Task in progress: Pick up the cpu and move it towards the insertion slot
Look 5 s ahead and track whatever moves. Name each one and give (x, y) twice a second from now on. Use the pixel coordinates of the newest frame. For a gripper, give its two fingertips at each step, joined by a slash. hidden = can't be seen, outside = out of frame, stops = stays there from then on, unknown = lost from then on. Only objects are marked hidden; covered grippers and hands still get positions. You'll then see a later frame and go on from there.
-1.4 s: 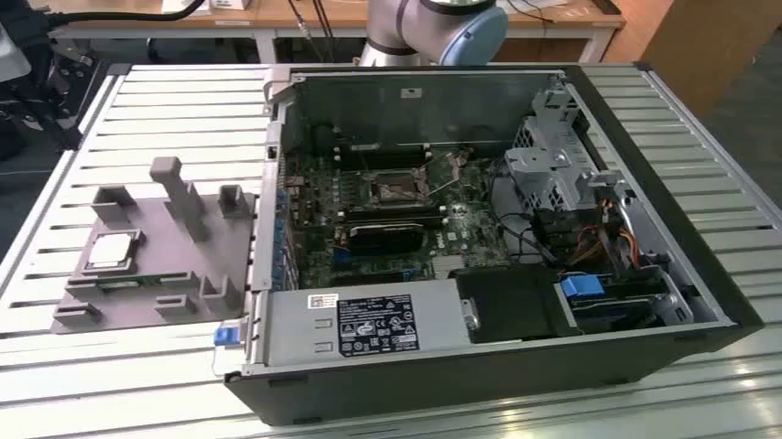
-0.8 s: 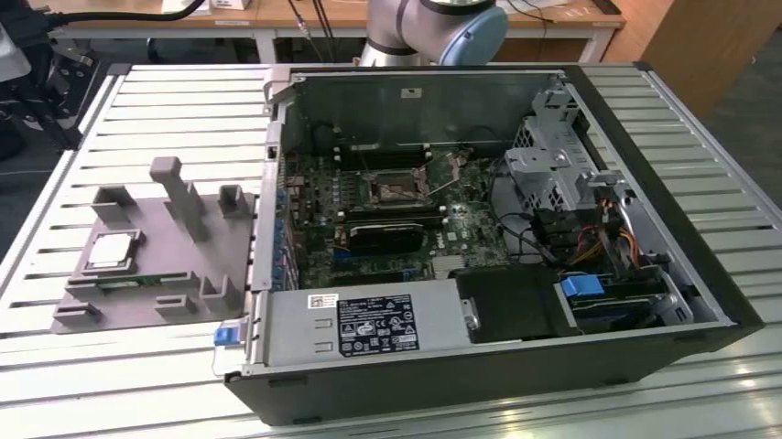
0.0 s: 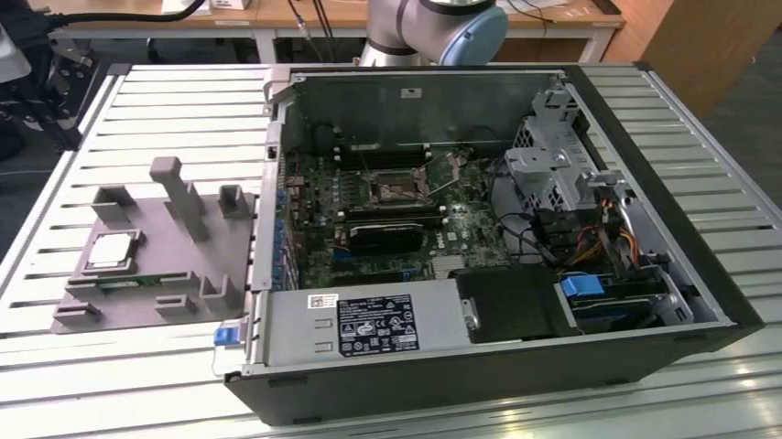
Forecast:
gripper: (73, 144)/(73, 144) (75, 148)/(74, 148) (77, 152)/(76, 152) (78, 156)/(78, 156) (79, 161)/(79, 161) (81, 165)/(81, 165) (84, 170)/(84, 170) (87, 175)/(86, 175) (90, 181)/(89, 182) (93, 187)/(93, 187) (96, 193)/(95, 193)

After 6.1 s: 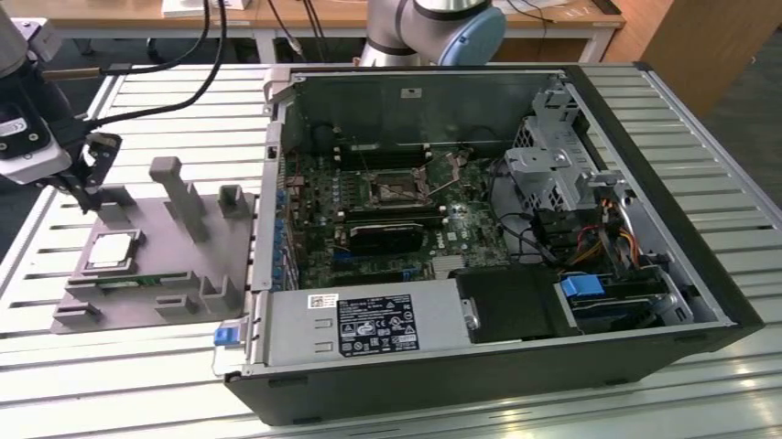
gripper: (97, 204)/(97, 204) (96, 209)/(95, 209) (94, 214)/(94, 214) (93, 218)/(93, 218) (92, 222)/(92, 222) (95, 227)/(95, 227) (98, 230)/(98, 230) (100, 234)/(100, 234) (102, 238)/(102, 238) stops

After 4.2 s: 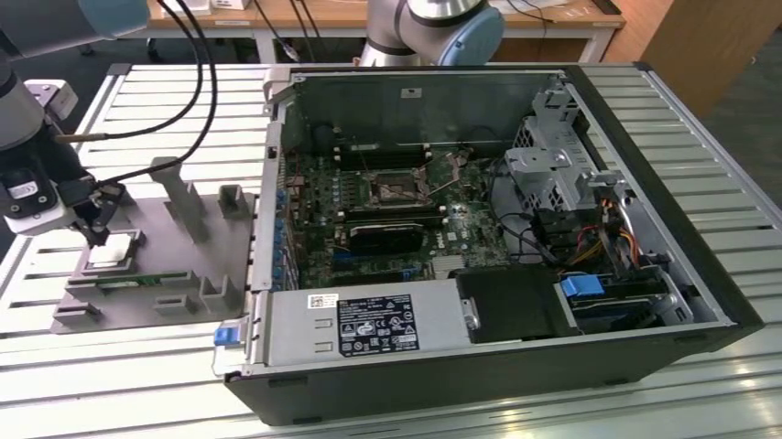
gripper: (104, 240)/(103, 240) (106, 243)/(106, 243) (106, 243)/(106, 243) (112, 243)/(100, 243) (120, 242)/(92, 243) (125, 241)/(85, 242) (128, 242)/(83, 243) (130, 244)/(85, 246) (132, 245)/(87, 248) stops

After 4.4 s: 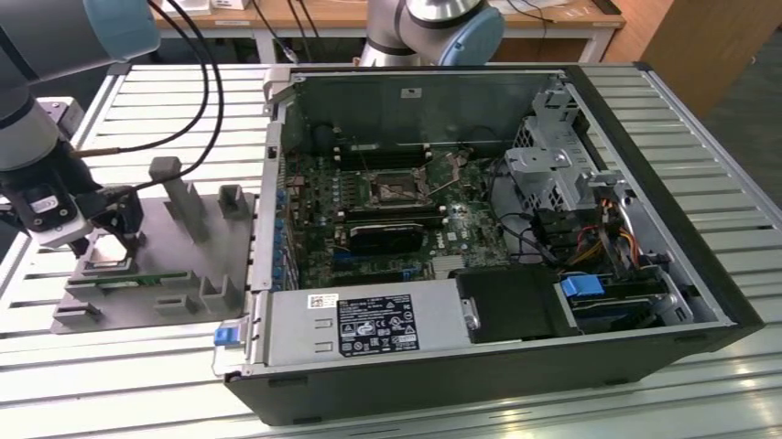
silver square CPU: (110, 250) (110, 250) (110, 250) (110, 250) (110, 250) (110, 250) (109, 250) (107, 247) (104, 243) (99, 238) (94, 233)
gripper: (133, 247)/(88, 250) (134, 248)/(89, 251) (135, 248)/(91, 252) (136, 249)/(92, 253) (136, 249)/(92, 253) (133, 250)/(96, 253) (133, 250)/(97, 253) (132, 249)/(95, 252) (129, 245)/(92, 248) (125, 241)/(88, 244) (121, 236)/(83, 239)

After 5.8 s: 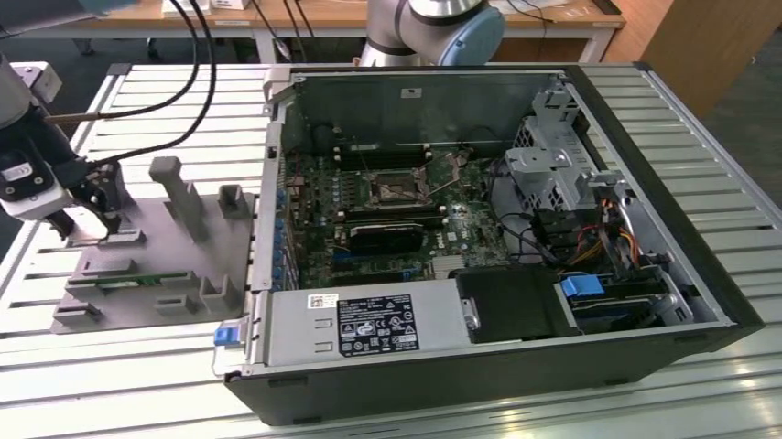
silver square CPU: (86, 224) (80, 219) (75, 214) (70, 209) (65, 202) (60, 196) (54, 190) (47, 184) (40, 177) (33, 169) (25, 160)
gripper: (115, 228)/(76, 231) (111, 222)/(71, 226) (106, 217)/(65, 220) (101, 211)/(60, 214) (96, 205)/(54, 208) (91, 198)/(48, 201) (85, 191)/(41, 194) (80, 184)/(35, 187) (74, 176)/(28, 179) (68, 169)/(21, 172) (60, 159)/(12, 162)

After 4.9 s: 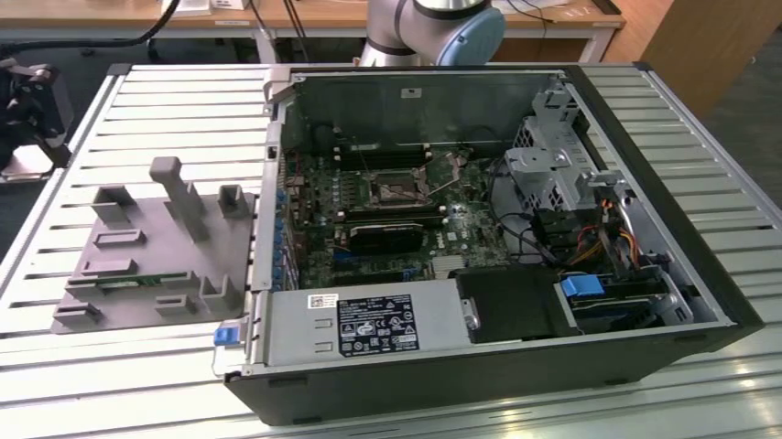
silver square CPU: (27, 162) (18, 152) (10, 141) (4, 130) (1, 118) (0, 113) (0, 109) (1, 107) (4, 106) (11, 106) (22, 106)
gripper: (62, 161)/(14, 164) (54, 152)/(5, 155) (46, 141)/outside (36, 129)/outside (26, 116)/outside (19, 107)/outside (19, 107)/outside (25, 107)/outside (35, 107)/outside (46, 106)/outside (57, 106)/(2, 109)

